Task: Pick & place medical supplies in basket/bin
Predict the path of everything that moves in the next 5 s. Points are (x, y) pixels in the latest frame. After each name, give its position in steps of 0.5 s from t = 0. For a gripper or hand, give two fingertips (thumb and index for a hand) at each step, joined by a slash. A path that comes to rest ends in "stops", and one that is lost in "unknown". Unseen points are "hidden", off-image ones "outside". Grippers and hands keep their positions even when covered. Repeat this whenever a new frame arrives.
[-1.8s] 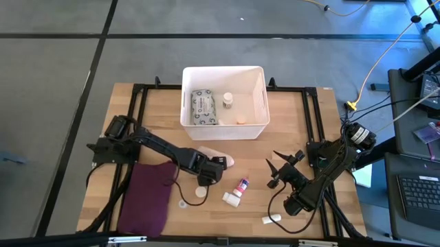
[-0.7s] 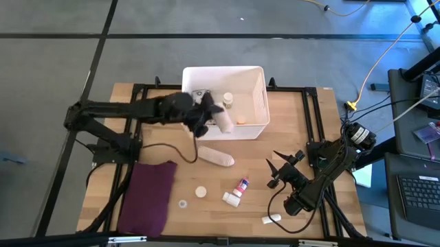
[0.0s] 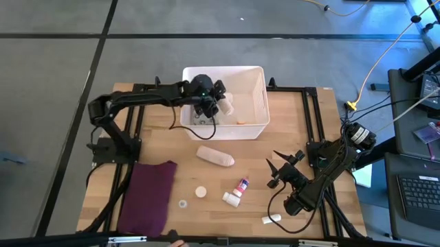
small translucent white bottle: (224, 105) hidden hidden hidden hidden (224, 117) stops
human hand: (178, 242)/(184, 242) (195, 237)/(201, 240) (196, 239)/(201, 243) (195, 240)/(201, 244) (193, 241)/(199, 244) (193, 241)/(199, 244) outside outside outside outside outside
robot's left gripper: (225, 98)/(221, 101) (225, 109)/(221, 110) (227, 109)/(221, 112) (224, 114)/(217, 117) (223, 115)/(214, 119) (226, 103)/(217, 106) (221, 87)/(219, 100) (208, 156)/(199, 168) (222, 162)/(214, 171) (222, 151)/(215, 159) (221, 155)/(215, 164)

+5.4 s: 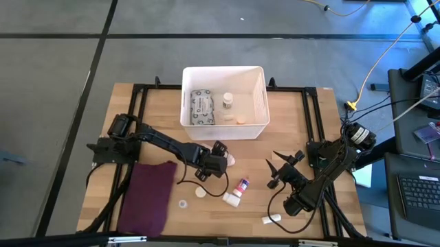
long translucent ribbed bottle: (215, 156) (216, 156) (217, 155) (217, 156) (219, 153) (225, 136) (228, 110) (224, 99) hidden hidden hidden
robot's left gripper: (223, 157)/(216, 166) (223, 156)/(217, 166) (220, 150)/(216, 161) (219, 151)/(215, 158) (220, 156)/(217, 161) (225, 132)/(223, 137) (227, 105)/(224, 109) (224, 98)/(220, 100) (225, 110)/(221, 112) (224, 115)/(220, 116) (226, 114)/(221, 116)

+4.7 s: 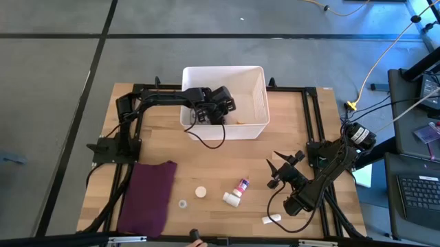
robot's left gripper: (226, 114)/(221, 116) (226, 114)/(221, 116) (226, 114)/(220, 116) (227, 113)/(219, 115) (226, 114)/(218, 116) (225, 109)/(214, 113) (218, 102)/(211, 115) (201, 100)/(193, 114) (179, 57)/(183, 69) (168, 75)/(173, 87) (165, 89)/(169, 100)

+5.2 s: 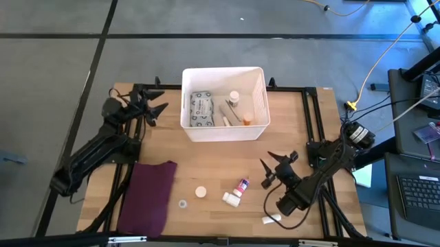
robot's right gripper: (260, 159)/(268, 152) (259, 160)/(267, 152) (245, 162)/(256, 147) (239, 176)/(246, 159) (238, 191)/(238, 174) (243, 193)/(239, 177) (242, 196)/(236, 181) (243, 196)/(238, 184) (241, 194)/(237, 184) (234, 190)/(231, 182) (234, 177)/(235, 169)

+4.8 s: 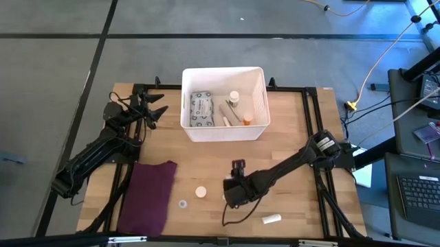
bottle with pink and blue label: hidden hidden (246, 158) (245, 158) (243, 156) (241, 154) (237, 157) (232, 160) (229, 162) (227, 161) (223, 159)
robot's left gripper: (164, 95)/(168, 106) (164, 95)/(168, 106) (164, 95)/(168, 106) (164, 95)/(169, 106) (164, 95)/(169, 106) (165, 95)/(169, 106) (165, 96)/(169, 107) (165, 97)/(168, 105) (161, 92)/(163, 101) (163, 100)/(159, 114) (191, 119)/(185, 132)
robot's right gripper: (232, 183)/(231, 175) (237, 167)/(240, 159) (239, 161)/(243, 153) (235, 159)/(240, 152) (233, 156)/(238, 151) (234, 154)/(240, 149) (234, 155)/(240, 150) (223, 163)/(228, 156) (222, 163)/(227, 156) (222, 161)/(227, 154) (216, 160)/(221, 154)

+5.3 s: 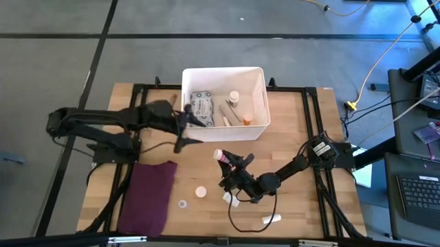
bottle with pink and blue label: (223, 157) (222, 157) (221, 155) (220, 155) (219, 155) (220, 154) (220, 138) (226, 108) (235, 91) (240, 92) hidden
human hand: outside outside outside outside outside outside outside outside (212, 240)/(208, 245) (217, 235)/(209, 243) (222, 231)/(212, 239)
robot's left gripper: (206, 127)/(203, 141) (214, 142)/(210, 156) (216, 146)/(212, 160) (218, 146)/(214, 160) (220, 148)/(216, 159) (219, 149)/(216, 158) (219, 138)/(217, 147) (222, 95)/(222, 104) (233, 84)/(233, 92) (237, 90)/(237, 98) (237, 94)/(236, 101)
robot's right gripper: (217, 157)/(223, 152) (217, 157)/(222, 152) (215, 154)/(220, 149) (214, 155)/(219, 149) (213, 156)/(218, 150) (213, 156)/(219, 150) (226, 177)/(236, 166) (234, 183)/(244, 171) (251, 200)/(259, 186) (258, 211)/(266, 196) (258, 211)/(266, 196)

